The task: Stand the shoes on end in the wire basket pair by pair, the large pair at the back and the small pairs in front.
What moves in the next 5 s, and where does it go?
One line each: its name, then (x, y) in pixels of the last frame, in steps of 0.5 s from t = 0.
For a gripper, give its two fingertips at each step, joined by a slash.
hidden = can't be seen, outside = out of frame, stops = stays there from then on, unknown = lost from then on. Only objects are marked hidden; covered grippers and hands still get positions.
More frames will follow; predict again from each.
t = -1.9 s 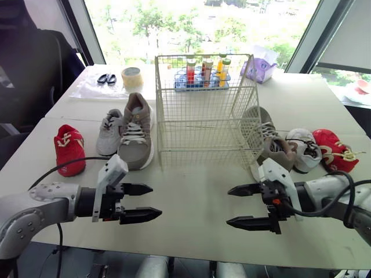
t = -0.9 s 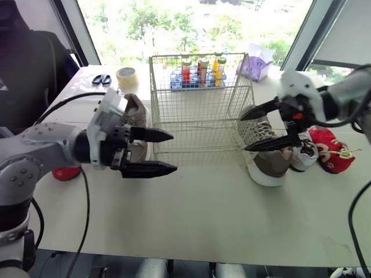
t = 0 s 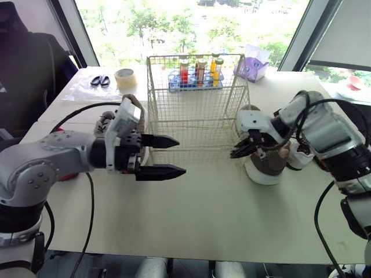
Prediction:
large grey sneaker: (262, 145) (263, 145) (264, 145) (265, 146) (265, 146) (269, 144) (275, 139) (296, 49) (240, 34) (220, 50) (214, 62)
left gripper: (180, 144)/(186, 171) (180, 144)/(185, 170) (177, 149)/(183, 174) (183, 156)/(193, 181) (189, 163)/(204, 188) (190, 163)/(205, 187) (186, 158)/(198, 181) (164, 100)/(163, 106) (139, 63)/(139, 71) (145, 49)/(143, 59) (144, 46)/(143, 59)
right gripper: (233, 148)/(230, 156) (224, 156)/(221, 164) (231, 129)/(228, 150) (244, 140)/(252, 151) (258, 152)/(275, 153) (271, 146)/(288, 145) (283, 128)/(296, 131) (326, 25)/(338, 26) (281, 0)/(292, 0) (247, 10)/(260, 7) (241, 13)/(255, 9)

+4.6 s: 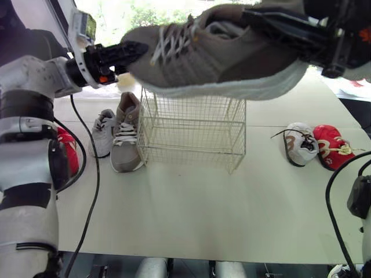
large grey sneaker: (219, 53) (213, 64) (212, 65) (195, 33) (201, 25) (221, 32) (236, 36) (226, 29) (214, 42) (204, 70) (204, 70)
small white shoe: (301, 144) (301, 144) (301, 144) (299, 145) (298, 144) (298, 144) (297, 143) (294, 142) stops
left gripper: (148, 47)/(145, 57) (143, 46)/(142, 60) (144, 60)/(141, 66) (136, 28)/(140, 36) (142, 23)/(147, 32) (158, 37)/(160, 46) (168, 55)/(171, 64) (156, 87)/(172, 101) (145, 113)/(164, 130) (139, 121)/(158, 138) (133, 105)/(154, 117)
right gripper: (242, 13)/(255, 9) (241, 13)/(255, 9) (243, 6)/(256, 3) (288, 41)/(293, 50) (289, 48)/(292, 57) (260, 36)/(267, 37) (236, 25)/(246, 18) (228, 22)/(242, 7) (213, 49)/(230, 27) (218, 61)/(231, 35) (248, 35)/(264, 1)

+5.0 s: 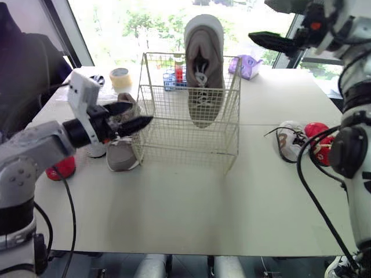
white wire basket: (189, 111) (191, 113) (196, 113) (197, 113) (196, 113) (199, 113) stops
large grey sneaker: (204, 70) (208, 72) (214, 71) (214, 71) (213, 71) (216, 72) (215, 72) (220, 72) stops
large grey sneaker: (124, 133) (126, 133) (130, 132) (131, 131) (129, 131) (132, 131) (132, 131) (134, 129) (97, 9) (169, 7) (173, 34)
small white shoe: (293, 141) (296, 144) (302, 145) (302, 146) (301, 146) (304, 147) stops
small white shoe: (100, 134) (102, 134) (106, 132) (106, 132) (104, 132) (105, 131) (104, 131) (108, 130) stops
left gripper: (133, 105)/(154, 117) (110, 108)/(107, 111) (128, 115)/(125, 118) (135, 120)/(131, 122) (124, 118)/(121, 120) (118, 101)/(115, 104) (138, 119)/(132, 122) (135, 123)/(133, 126) (90, 3)/(84, 9) (165, 3)/(161, 17) (161, 35)/(169, 45)
right gripper: (248, 35)/(264, 1) (225, 163)/(216, 123) (210, 166)/(211, 130) (207, 160)/(213, 126) (207, 153)/(216, 121) (207, 151)/(217, 119) (205, 148)/(216, 117) (204, 144)/(216, 115) (259, 79)/(274, 46) (259, 72)/(275, 42) (249, 84)/(264, 57)

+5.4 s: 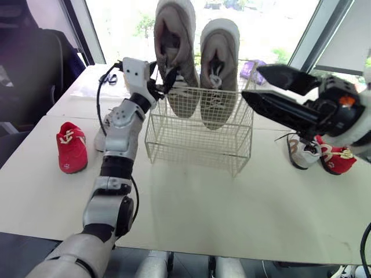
large grey sneaker: (220, 73) (214, 73) (219, 75) (212, 75) (210, 75) (209, 74) (209, 73) stops
large grey sneaker: (177, 56) (175, 71) (179, 71) (174, 74) (172, 74) (171, 73) (171, 71) (168, 70) stops
small white shoe: (304, 147) (304, 147) (308, 149) (303, 147) (299, 143) (313, 97) (340, 23) (278, 2) (246, 9) stops
left gripper: (158, 61)/(176, 68) (144, 70)/(167, 85) (185, 131)/(203, 149) (204, 167)/(220, 195) (201, 172)/(216, 201) (182, 139)/(189, 160) (152, 80)/(147, 88) (157, 24)/(157, 43) (170, 22)/(173, 44) (168, 18)/(173, 38) (171, 13)/(176, 32)
right gripper: (241, 93)/(256, 68) (237, 110)/(250, 90) (316, 119)/(346, 115) (306, 159)/(337, 159) (294, 150)/(318, 147) (306, 107)/(326, 97) (334, 40)/(351, 23) (283, 5)/(308, 2) (256, 19)/(289, 0) (257, 20)/(290, 0) (255, 21)/(286, 1)

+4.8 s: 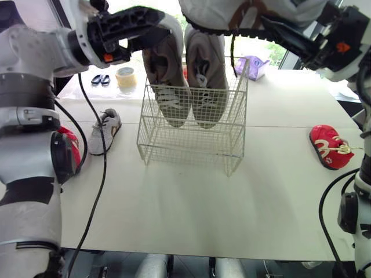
large grey sneaker: (206, 71) (206, 71) (206, 71) (205, 71) (202, 72) stops
small white shoe: (252, 6) (236, 16) (220, 28) (202, 24) (187, 3) (190, 8) (197, 15) (219, 36) (227, 74) (211, 108) (209, 119)
left gripper: (165, 14)/(171, 32) (176, 16)/(177, 34) (183, 22)/(179, 38) (174, 24)/(174, 30) (160, 2)/(165, 10) (166, 10)/(168, 21) (174, 26)/(174, 36) (169, 78)/(178, 93) (159, 115)/(173, 134) (156, 122)/(169, 139) (152, 116)/(165, 130)
right gripper: (261, 17)/(293, 0) (246, 29)/(279, 5) (231, 41)/(267, 13) (234, 47)/(251, 25) (235, 13)/(224, 29) (212, 0)/(206, 3) (216, 0)/(208, 3) (221, 31)/(230, 25) (220, 76)/(235, 61) (213, 101)/(223, 78) (220, 96)/(226, 66)

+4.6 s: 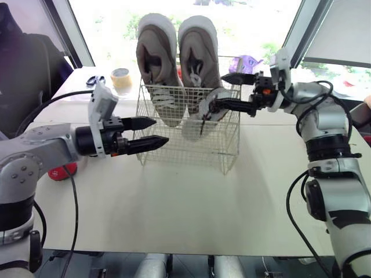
white wire basket: (189, 112) (189, 112) (192, 112) (194, 112) (195, 112) (197, 112) (197, 112) (199, 113) (202, 114) (201, 114) (200, 115)
large grey sneaker: (200, 71) (200, 71) (205, 71) (207, 71) (209, 71) (210, 71) (210, 71) (213, 72) (217, 72) (216, 72) (214, 75)
large grey sneaker: (162, 69) (162, 69) (166, 69) (168, 68) (170, 68) (171, 68) (171, 68) (174, 69) (177, 69) (176, 69) (174, 72)
small white shoe: (207, 114) (209, 120) (212, 121) (214, 121) (214, 121) (216, 122) (216, 122) (218, 122) stops
small white shoe: (101, 133) (101, 133) (102, 132) (105, 130) (110, 128) (114, 128) (100, 110) (140, 91) (172, 75) (189, 76) (178, 93)
left gripper: (157, 122)/(169, 140) (151, 115)/(164, 128) (121, 112)/(124, 119) (107, 116)/(104, 120) (110, 130)/(107, 133) (114, 127)/(112, 133) (96, 110)/(94, 115) (133, 89)/(136, 96) (164, 74)/(170, 82) (181, 78)/(187, 84) (171, 96)/(176, 102)
right gripper: (212, 103)/(220, 78) (221, 94)/(227, 63) (212, 148)/(210, 109) (204, 174)/(200, 132) (195, 170)/(198, 129) (192, 160)/(198, 122) (190, 159)/(197, 121) (199, 145)/(205, 113) (216, 143)/(220, 117) (230, 170)/(232, 143) (226, 167)/(234, 142)

